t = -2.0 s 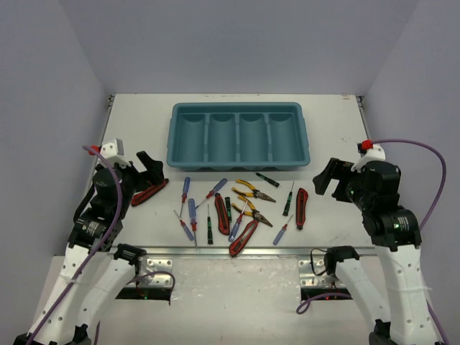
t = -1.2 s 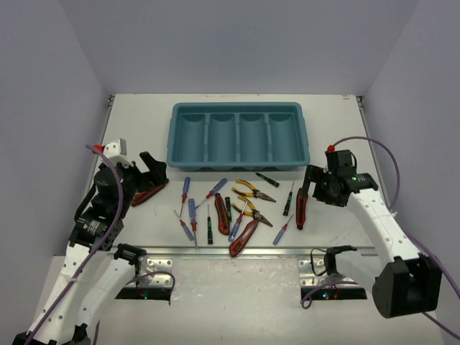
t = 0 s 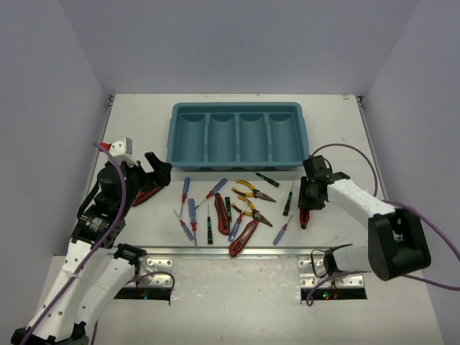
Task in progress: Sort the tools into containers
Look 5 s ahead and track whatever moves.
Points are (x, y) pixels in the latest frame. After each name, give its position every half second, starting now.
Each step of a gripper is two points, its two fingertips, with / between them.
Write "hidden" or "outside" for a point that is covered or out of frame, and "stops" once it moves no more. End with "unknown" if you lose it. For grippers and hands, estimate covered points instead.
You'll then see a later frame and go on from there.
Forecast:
red and black utility knife: (305, 208) (305, 156) (281, 136) (283, 146) (283, 146) (283, 146) (283, 146) (283, 146) hidden hidden (283, 146)
red and black utility knife: (149, 192) (149, 192) (149, 192) (149, 192) (149, 192) (149, 192) (149, 192) (143, 190) (151, 180) (180, 171) (208, 164)
robot's left gripper: (144, 168)/(170, 165) (145, 168)/(171, 165) (146, 168)/(171, 166) (145, 173)/(171, 168) (129, 190)/(148, 170) (141, 203)/(148, 181) (148, 203)/(151, 189) (140, 196)/(141, 190) (140, 177)/(142, 171) (201, 164)/(205, 162) (206, 163)/(213, 159)
robot's right gripper: (301, 206)/(307, 207) (299, 154)/(306, 155) (279, 133)/(285, 133) (274, 119)/(298, 118) (282, 151)/(306, 152) (275, 157)/(298, 157) (272, 158)/(294, 158) (269, 160)/(290, 159) (247, 168)/(259, 164) (206, 187)/(218, 181) (209, 177)/(211, 177)

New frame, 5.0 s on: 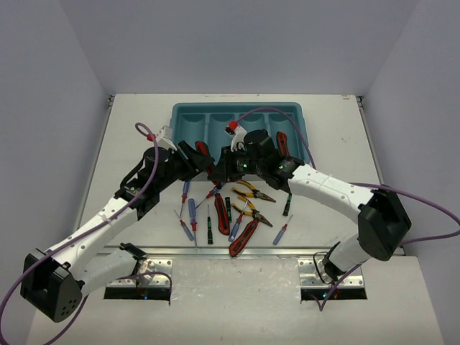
red and black utility knife: (208, 164) (270, 137) (280, 139) (276, 140) stops
red and black utility knife: (244, 238) (244, 238) (244, 238) (244, 238) (244, 238) (244, 238) (245, 239) (249, 208) (258, 184) (256, 181) (256, 179)
robot's left gripper: (206, 163)/(213, 159) (146, 143)/(173, 135) (142, 175)/(169, 170) (195, 189)/(220, 196) (243, 221)/(260, 234) (247, 228)/(261, 241) (253, 233)/(258, 238) (252, 202)/(258, 204) (253, 172)/(260, 172) (256, 170)/(263, 169) (255, 168)/(261, 167)
robot's right gripper: (209, 177)/(211, 177) (277, 147)/(280, 148) (280, 134)/(298, 136) (292, 140)/(317, 144) (305, 162)/(332, 166) (305, 167)/(332, 169) (304, 167)/(331, 169) (297, 166)/(322, 167) (270, 187)/(280, 180) (262, 190)/(267, 182) (265, 185)/(273, 180)

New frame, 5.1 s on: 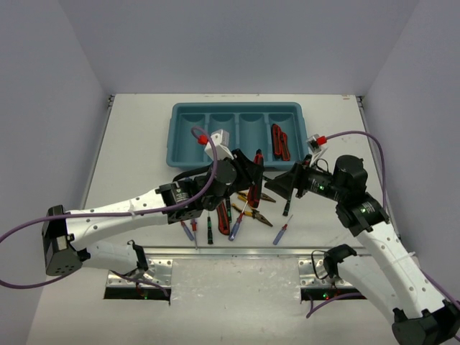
red and black utility knife: (256, 179) (255, 177) (262, 169) (273, 153) (286, 130) (290, 145) stops
robot's left gripper: (255, 167)/(261, 166) (251, 166)/(257, 164) (253, 165)/(260, 164) (218, 161)/(244, 153) (194, 175)/(223, 174) (200, 199)/(226, 203) (211, 207)/(226, 208) (215, 200)/(226, 198) (213, 204)/(223, 202) (215, 207)/(221, 206) (215, 203)/(221, 201)
robot's right gripper: (265, 185)/(273, 180) (261, 186)/(267, 183) (252, 186)/(253, 186) (273, 161)/(274, 161) (284, 138)/(287, 139) (284, 138)/(302, 139) (291, 162)/(313, 164) (290, 166)/(311, 168) (288, 169)/(309, 170) (288, 167)/(308, 169) (279, 171)/(298, 171)

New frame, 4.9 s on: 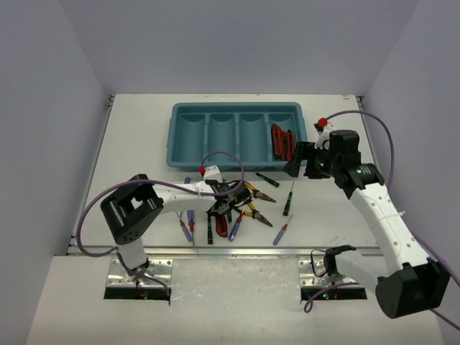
red and black utility knife: (220, 216) (224, 196) (238, 189) (252, 164) (277, 143) (284, 139) (281, 142) stops
black and green precision screwdriver: (289, 200) (289, 200) (289, 200) (289, 200) (289, 200) (289, 200) (289, 200) (289, 200) (289, 200) (288, 200) (276, 176)
robot's left gripper: (214, 207)/(220, 206) (217, 185)/(223, 182) (231, 179)/(238, 177) (216, 174)/(241, 165) (178, 173)/(206, 168) (177, 182)/(205, 183) (162, 181)/(192, 182) (162, 186)/(191, 187) stops
robot's right gripper: (284, 168)/(304, 169) (259, 192)/(269, 189) (236, 204)/(242, 200) (241, 187)/(243, 187) (286, 142)/(289, 142) (281, 146)/(295, 145) (286, 143)/(311, 146) (287, 179)/(309, 185) (278, 200)/(292, 202) (282, 204)/(288, 205) (286, 200)/(288, 201)

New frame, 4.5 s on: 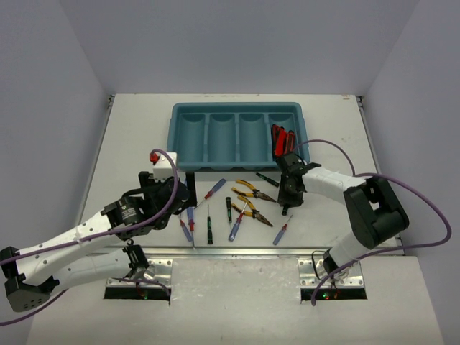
black and green precision screwdriver: (287, 200) (275, 175) (263, 150) (256, 146) stops
black and green precision screwdriver: (265, 178) (265, 178) (265, 178) (265, 178) (265, 178) (265, 178) (265, 178) (264, 180) (266, 180) (261, 178) (257, 151)
robot's right gripper: (282, 204)/(288, 205) (286, 202)/(288, 202) (280, 181)/(282, 181) (249, 132)/(251, 132) (253, 144)/(265, 142) (283, 191)/(293, 186) (273, 187)/(281, 181) (271, 188)/(275, 184) (272, 187)/(274, 186) (278, 195)/(279, 194) (265, 167)/(266, 166)

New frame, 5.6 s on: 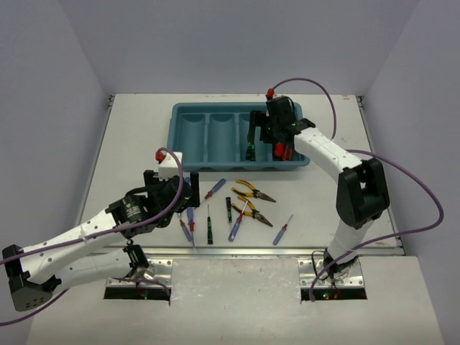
black and green precision screwdriver: (209, 226) (209, 226) (209, 226) (209, 225) (213, 217) (224, 197) (236, 176) (248, 148) (254, 145) stops
robot's left gripper: (166, 185)/(194, 188) (185, 204)/(212, 205) (198, 222)/(214, 222) (210, 221)/(211, 221) (214, 212)/(215, 212) (229, 198)/(230, 198) (203, 192)/(226, 187) (175, 194)/(200, 187) (184, 201)/(211, 199) (213, 196)/(234, 197) (222, 206)/(233, 207)
robot's right gripper: (249, 136)/(272, 137) (269, 149)/(292, 150) (273, 182)/(295, 181) (271, 186)/(290, 185) (248, 217)/(258, 212) (221, 224)/(224, 219) (218, 204)/(219, 203) (244, 145)/(246, 145) (249, 146)/(263, 145) (263, 149)/(280, 147) (270, 167)/(287, 164)

